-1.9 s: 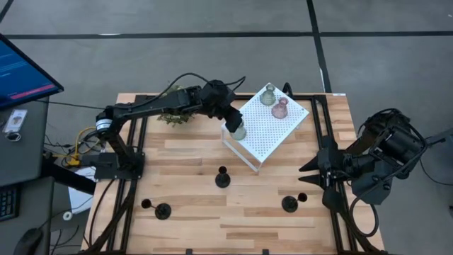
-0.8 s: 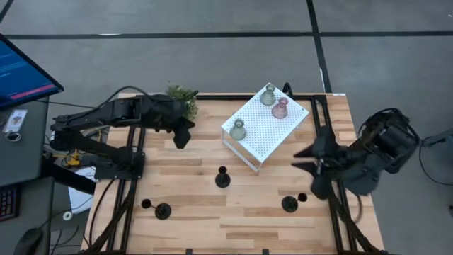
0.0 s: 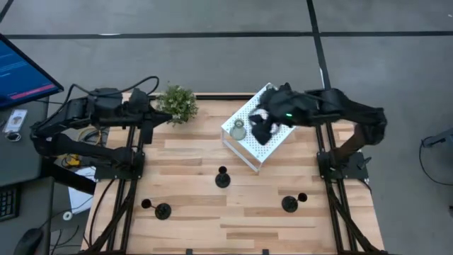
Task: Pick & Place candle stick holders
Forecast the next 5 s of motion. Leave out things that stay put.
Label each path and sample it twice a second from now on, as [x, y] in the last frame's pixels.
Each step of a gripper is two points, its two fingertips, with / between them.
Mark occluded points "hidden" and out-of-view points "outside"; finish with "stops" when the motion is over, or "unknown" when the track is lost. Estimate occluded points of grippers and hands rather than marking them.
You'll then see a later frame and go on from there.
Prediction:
green glass vase: [238, 130] [238, 130] [238, 130] [238, 129] [241, 127] [252, 125] [275, 125] [291, 124] [292, 119] stops
robot's right gripper: [250, 117]/[256, 107] [238, 117]/[245, 108] [238, 122]/[243, 113] [240, 126]/[245, 116] [243, 124]/[244, 123] [258, 125]/[258, 124] [279, 112]/[279, 112] [299, 121]/[300, 120] [298, 113]/[299, 113] stops

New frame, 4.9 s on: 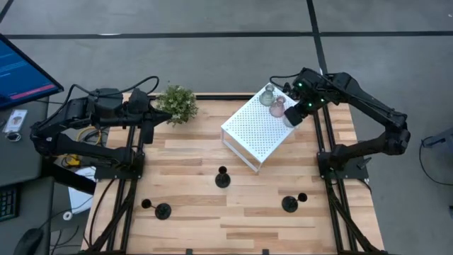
robot's left gripper: [172, 115]/[172, 115] [172, 115]/[172, 115] [172, 115]/[172, 115] [172, 114]/[172, 115] [171, 111]/[172, 113] [171, 113]/[173, 117] [162, 162]/[162, 166] [136, 177]/[134, 184] [143, 189]/[139, 198] [147, 199]/[144, 209] [153, 202]/[149, 212]
robot's right gripper: [295, 113]/[296, 112] [297, 110]/[297, 109] [297, 108]/[298, 107] [297, 107]/[299, 105] [294, 108]/[301, 104] [296, 101]/[304, 96] [302, 115]/[308, 109] [305, 125]/[310, 118] [302, 131]/[307, 123] stops

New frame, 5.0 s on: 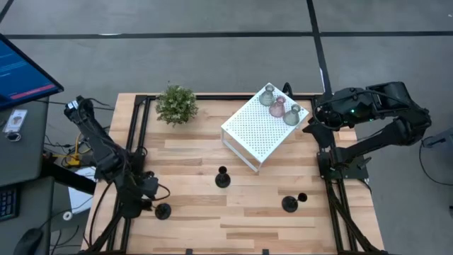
tall black candlestick holder: [158, 209] [158, 209] [169, 193] [181, 178] [199, 130] [226, 109] [235, 108] [237, 111] [239, 113] stops
robot's left gripper: [153, 202]/[149, 212] [161, 203]/[159, 213] [161, 207]/[161, 208] [181, 180]/[181, 181] [194, 121]/[194, 122] [230, 104]/[231, 105] [235, 102]/[236, 103] [242, 108]/[242, 109] stops

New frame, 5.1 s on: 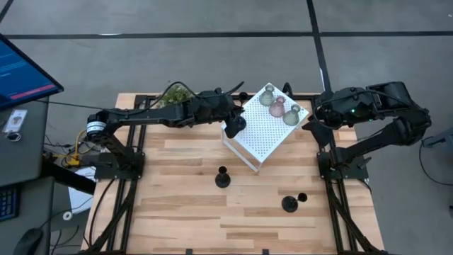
robot's left gripper: [244, 108]/[245, 110] [245, 109]/[247, 114] [242, 103]/[245, 114] [225, 102]/[229, 114] [187, 107]/[191, 118] [175, 107]/[179, 116] [176, 107]/[180, 116] [176, 106]/[180, 116] [183, 117]/[185, 127] [194, 153]/[194, 162] [210, 165]/[209, 173]
robot's right gripper: [302, 127]/[307, 119] [302, 127]/[307, 119] [302, 128]/[307, 120] [302, 129]/[307, 121] [303, 152]/[308, 144] [317, 204]/[323, 197] [301, 224]/[308, 216] [290, 217]/[298, 210] [290, 210]/[298, 203] [289, 213]/[297, 206] [289, 214]/[296, 207]

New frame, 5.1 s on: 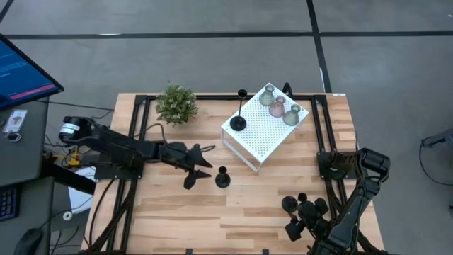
short black candlestick holder: [223, 178] [223, 178] [223, 178] [223, 177] [224, 175] [218, 154] [224, 140] [239, 134] [252, 130] stops
robot's left gripper: [213, 168]/[211, 176] [221, 169]/[221, 177] [224, 171]/[224, 179] [225, 174]/[225, 176] [225, 174]/[225, 174] [219, 152]/[219, 152] [219, 132]/[219, 132] [239, 134]/[240, 134] [254, 128]/[255, 128] stops

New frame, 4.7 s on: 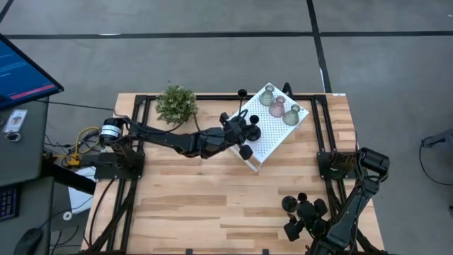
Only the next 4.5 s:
robot's left gripper: [255, 127]/[255, 127] [255, 129]/[255, 129] [255, 129]/[256, 130] [253, 128]/[255, 131] [252, 127]/[254, 130] [237, 127]/[239, 131] [229, 121]/[231, 124] stops
robot's right gripper: [288, 215]/[296, 208] [288, 215]/[296, 208] [288, 215]/[296, 208] [288, 215]/[296, 208] [288, 215]/[296, 208] [288, 215]/[295, 209] [283, 214]/[290, 208] [286, 212]/[293, 205] [289, 222]/[296, 214] outside/[314, 245]

